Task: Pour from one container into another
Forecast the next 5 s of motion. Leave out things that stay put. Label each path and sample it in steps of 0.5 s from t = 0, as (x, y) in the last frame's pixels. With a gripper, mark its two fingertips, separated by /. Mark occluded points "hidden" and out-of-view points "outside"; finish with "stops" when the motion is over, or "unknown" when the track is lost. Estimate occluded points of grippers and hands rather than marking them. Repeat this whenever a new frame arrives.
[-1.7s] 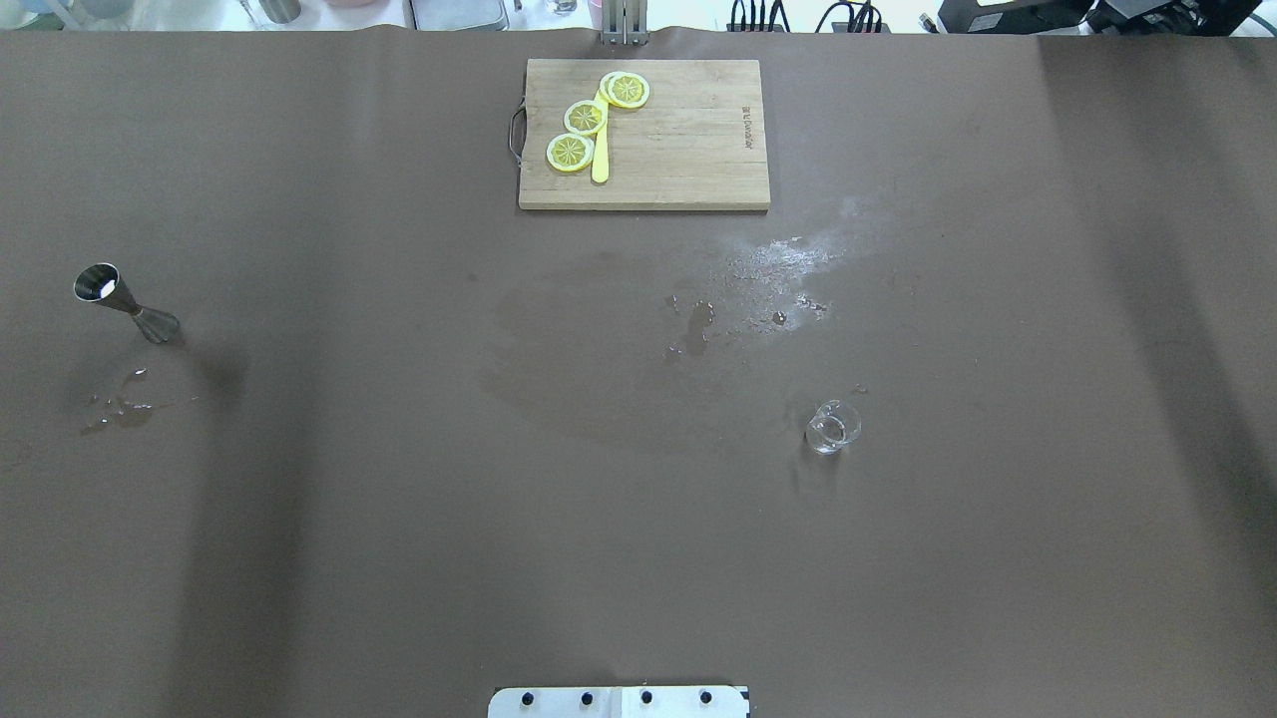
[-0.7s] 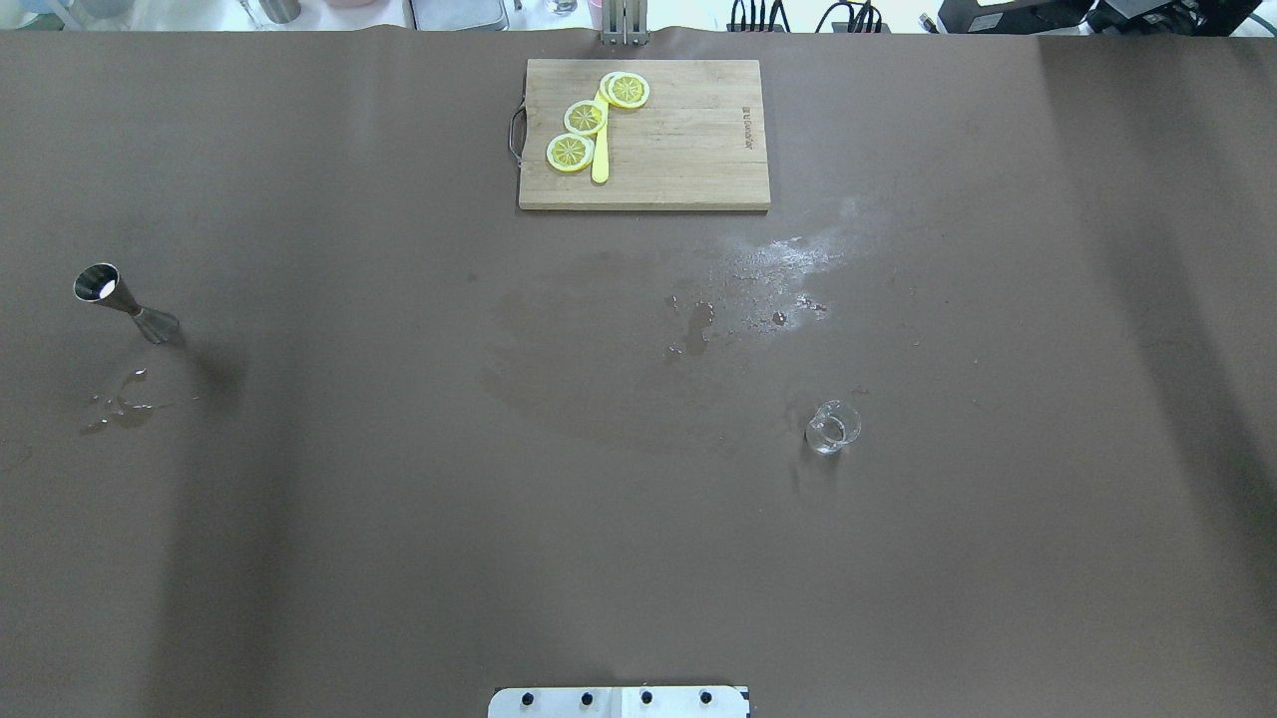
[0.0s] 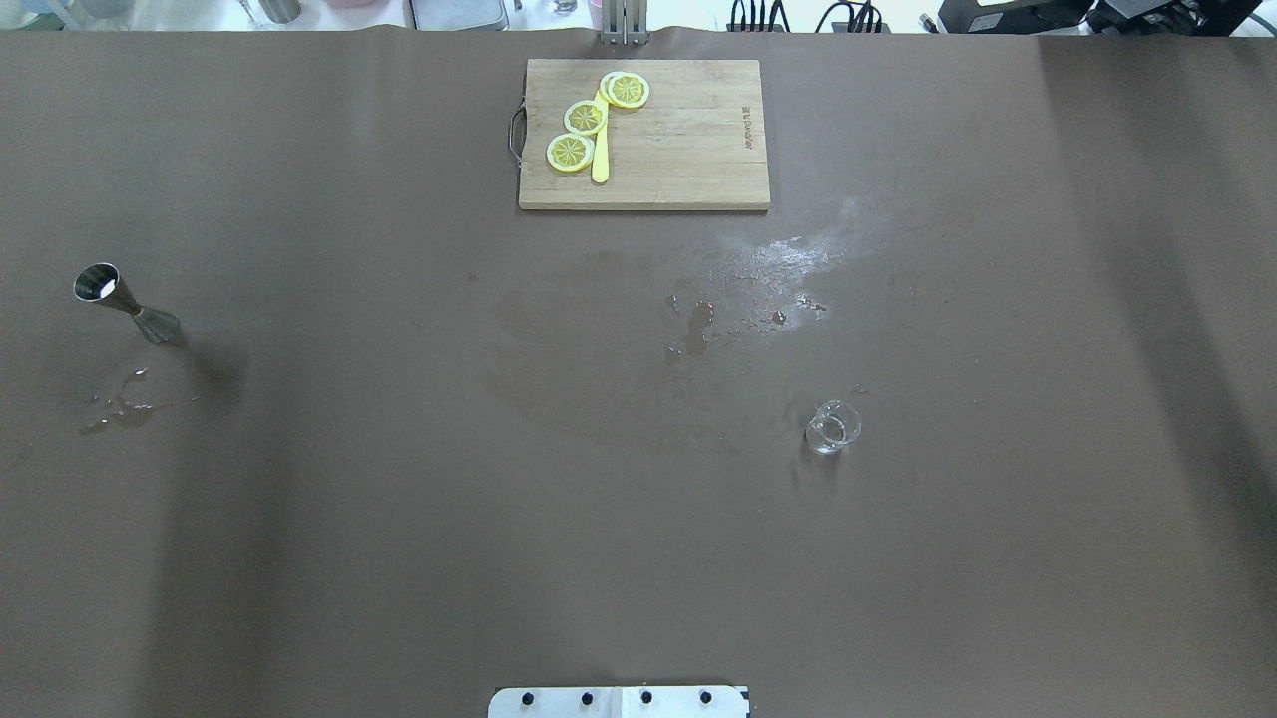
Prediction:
robot's right gripper: outside outside outside outside outside outside outside outside (1226, 210)/(1274, 173) (1196, 206)/(1233, 160) (1136, 227)/(1161, 170)

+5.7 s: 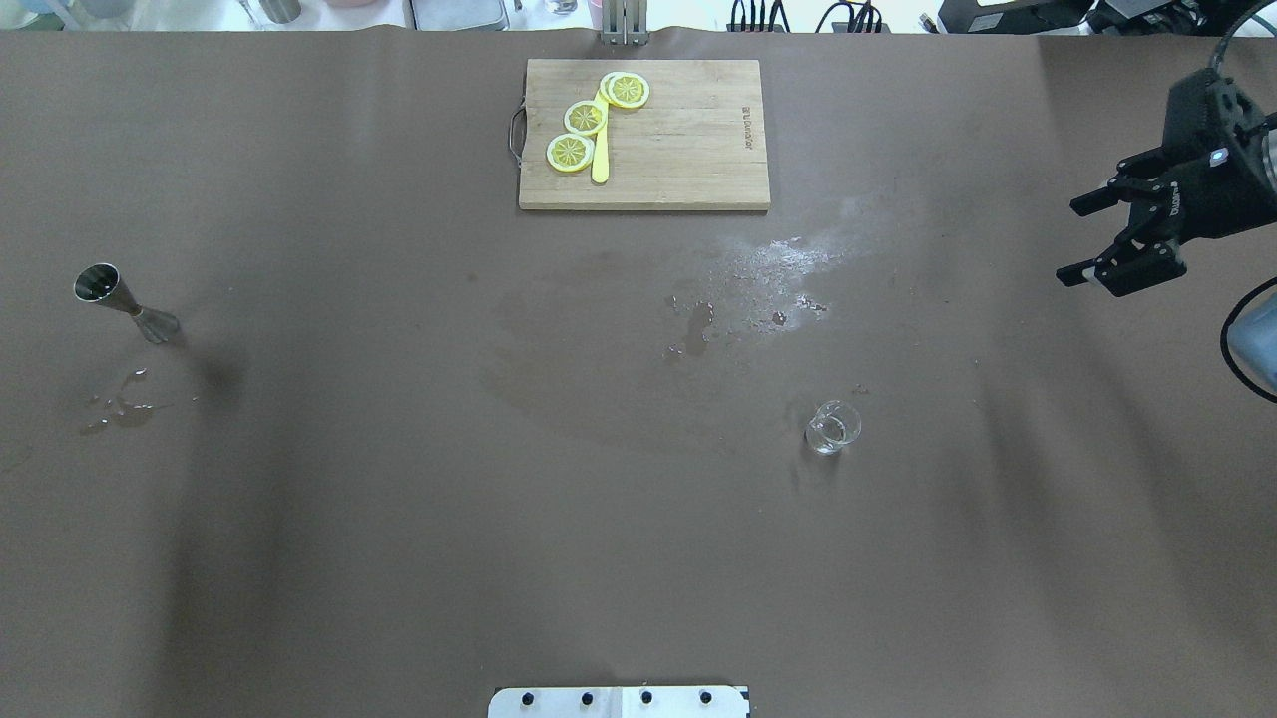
robot's left gripper: outside outside outside outside outside/(13, 404) outside/(49, 441) (2, 437)/(90, 455) (24, 437)/(109, 446) (36, 403)/(118, 402) (78, 350)/(153, 340) (97, 321)/(166, 307)
robot's right gripper: (1059, 278)/(1071, 213) (990, 345)/(992, 272) (939, 404)/(935, 328) (930, 458)/(919, 382) (905, 484)/(894, 409) (876, 478)/(867, 404) (853, 467)/(844, 395) (842, 467)/(834, 394) (830, 472)/(823, 402) (827, 470)/(821, 411) (830, 446)/(826, 408)

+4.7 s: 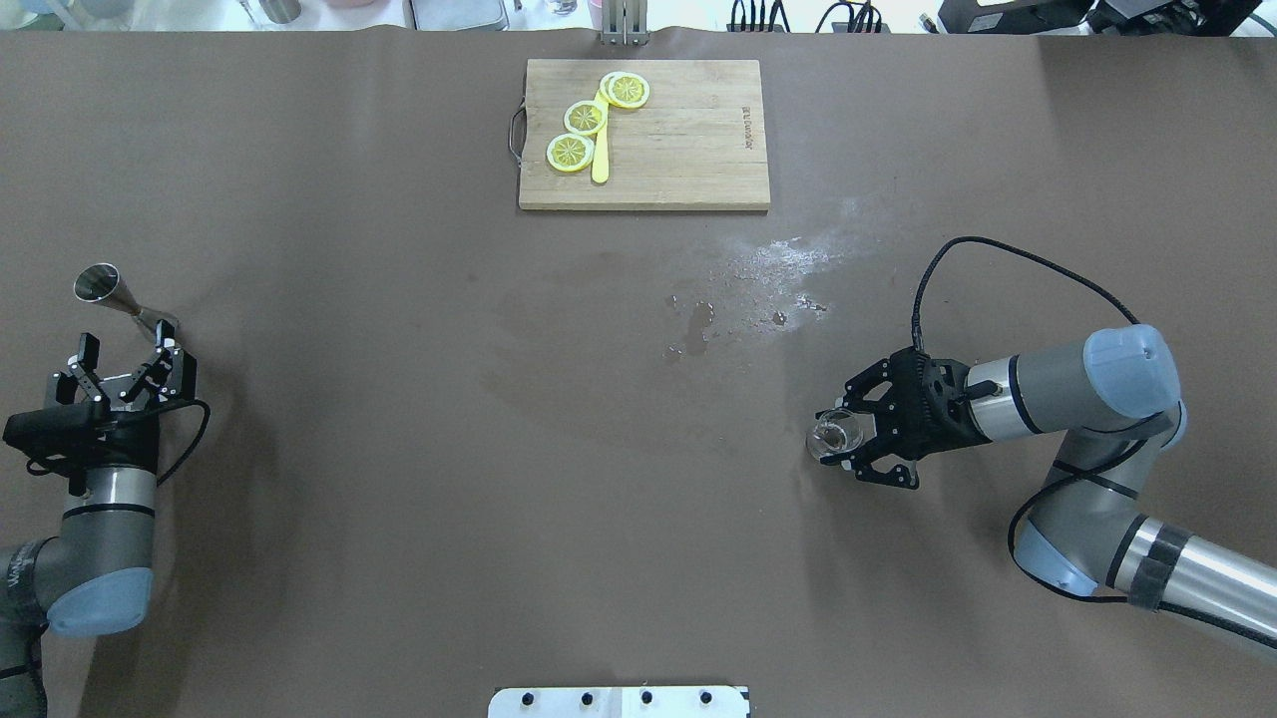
steel jigger: (128, 305) (128, 305) (128, 304) (137, 291) (245, 231) (403, 153) (527, 110) (607, 107) (657, 140) (687, 148) (660, 146)
small clear glass measuring cup: (834, 435) (850, 406) (885, 342) (904, 293) (917, 234) (930, 184) (946, 149) (959, 123) (941, 105) (931, 104) (903, 65)
robot's left gripper: (93, 334)/(163, 322) (96, 317)/(163, 303) (111, 306)/(161, 296) (130, 289)/(149, 285) (231, 235)/(251, 233) (413, 157)/(434, 158) (530, 95)/(551, 100) (597, 117)/(619, 123) (666, 165)/(685, 172) (682, 161)/(702, 168) (649, 153)/(669, 159)
robot's right gripper: (825, 461)/(820, 418) (838, 428)/(836, 390) (869, 366)/(866, 328) (887, 316)/(884, 277) (908, 258)/(906, 218) (900, 214)/(898, 172) (936, 182)/(934, 138) (934, 163)/(933, 118) (911, 146)/(911, 100) (905, 148)/(905, 102) (881, 116)/(882, 69)

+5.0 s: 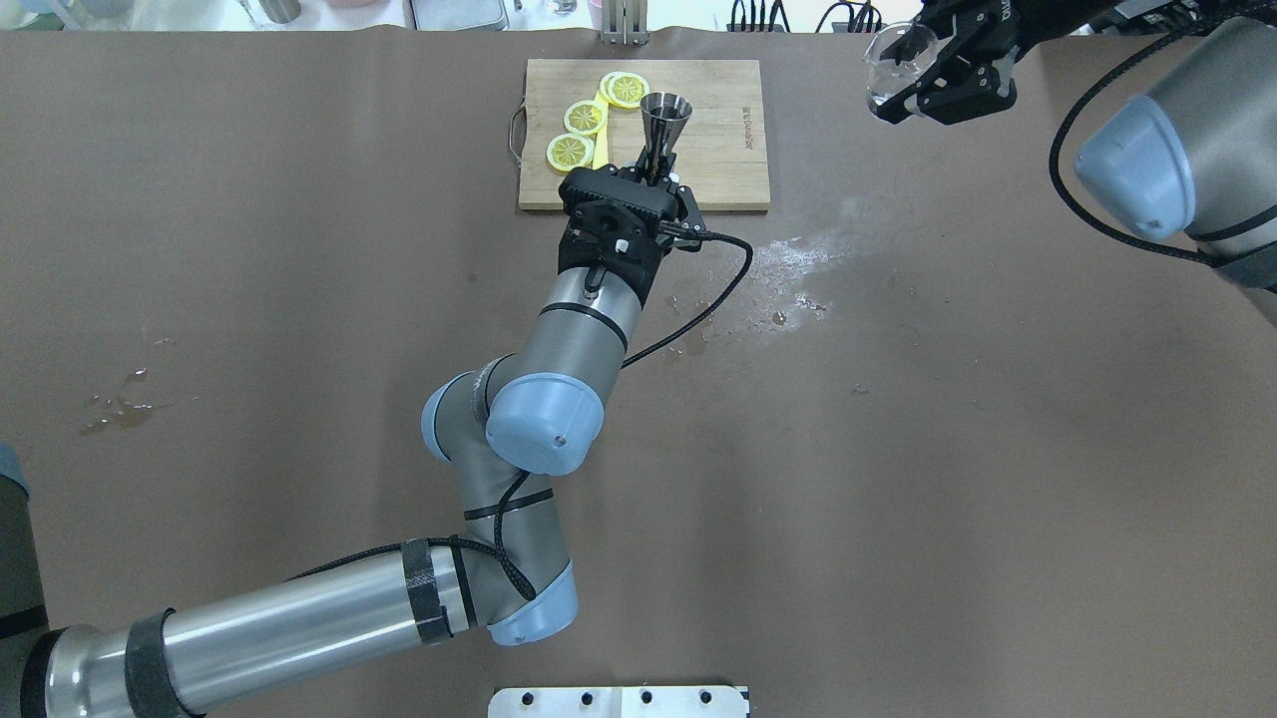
small clear glass measuring cup: (904, 66) (882, 51) (831, 56) (779, 39) (730, 44) (713, 63) (698, 76) hidden hidden hidden hidden
robot's right gripper: (882, 117)/(882, 70) (867, 101)/(868, 53) (820, 112)/(820, 65) (778, 83)/(777, 38) (736, 98)/(731, 55) (726, 108)/(717, 66) (716, 128)/(705, 87) (717, 127)/(703, 88) (716, 123)/(699, 87) (729, 124)/(710, 90) (727, 118)/(708, 86)

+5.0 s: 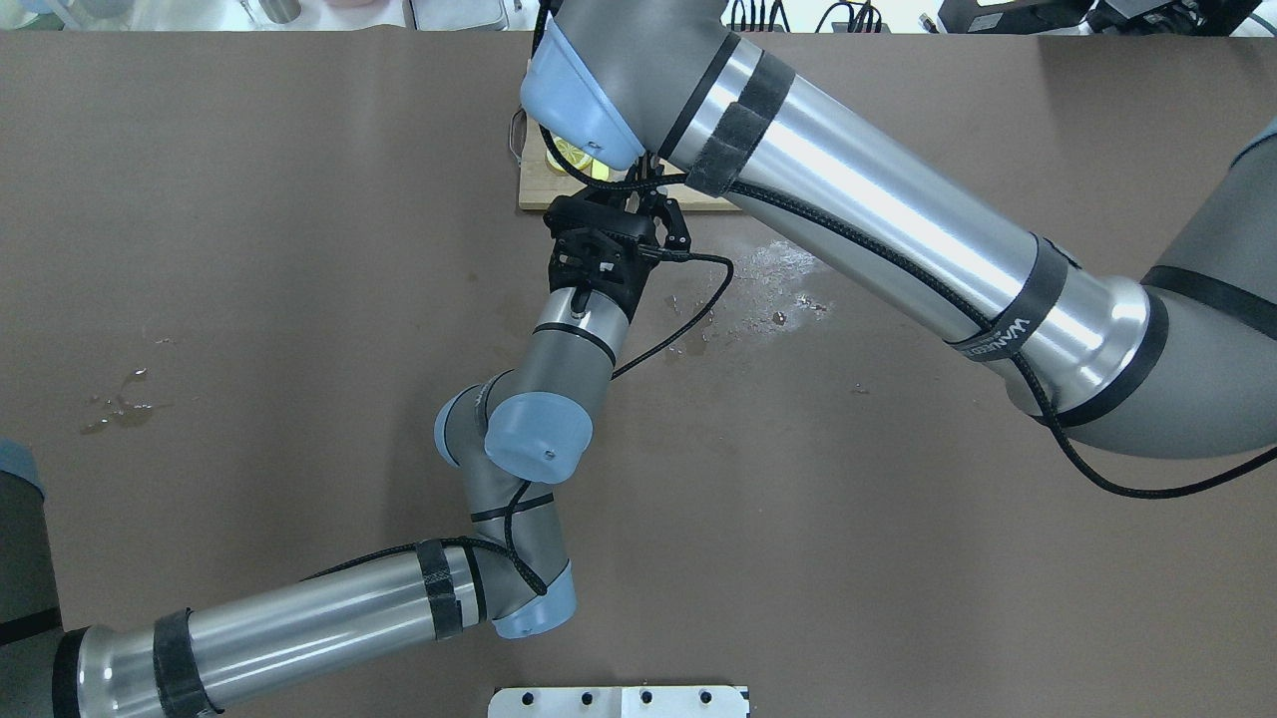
steel jigger: hidden hidden hidden hidden hidden (644, 160) (643, 160) (593, 163) (511, 177) (419, 200) (262, 245)
small clear glass measuring cup: hidden hidden hidden hidden hidden hidden hidden (856, 74) (897, 126) (930, 182) (960, 227)
robot's left gripper: (642, 164)/(660, 169) (642, 164)/(660, 169) (641, 164)/(660, 170) (641, 165)/(660, 170) (641, 165)/(660, 170) (640, 166)/(659, 171) (634, 165)/(652, 172) (587, 168)/(605, 175) (508, 184)/(527, 192) (422, 205)/(441, 213) (271, 243)/(290, 251)
robot's right gripper: (727, 119)/(708, 86) (723, 118)/(703, 87) (722, 117)/(700, 88) (720, 124)/(696, 96) (706, 135)/(682, 105) (736, 100)/(714, 67) (783, 85)/(766, 48) (850, 114)/(837, 74) (892, 164)/(882, 124) (921, 219)/(909, 180) (948, 256)/(935, 218)

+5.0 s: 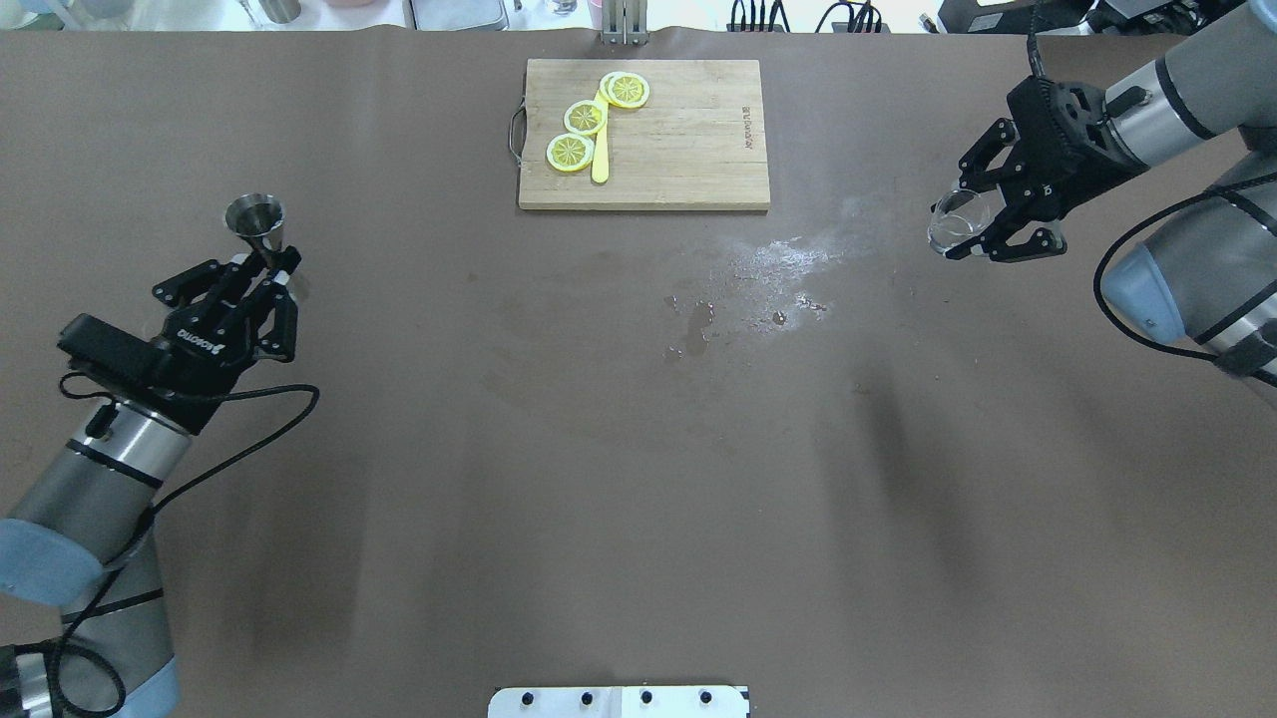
steel jigger: (267, 243) (136, 276) (88, 281) (66, 290) (83, 315) (86, 326) (70, 328) (72, 333) (73, 338) (76, 343) (79, 348)
small clear glass measuring cup: (960, 225) (967, 258) (977, 286) (986, 305) (997, 316) (1002, 325) (1004, 329) (1004, 330) (1004, 331) (1000, 322) (996, 313)
robot's left gripper: (278, 241)/(297, 250) (149, 273)/(167, 280) (91, 270)/(110, 273) (69, 287)/(87, 285) (89, 314)/(108, 311) (87, 321)/(107, 319) (62, 313)/(81, 308) (58, 315)/(76, 311) (67, 322)/(85, 317) (71, 328)/(89, 323) (76, 333)/(94, 328)
robot's right gripper: (947, 255)/(935, 216) (956, 285)/(944, 247) (961, 313)/(949, 277) (978, 332)/(966, 296) (988, 342)/(976, 307) (995, 349)/(983, 314) (997, 354)/(986, 319) (1000, 358)/(989, 323) (999, 358)/(987, 322) (1000, 361)/(983, 308) (1005, 364)/(983, 298)

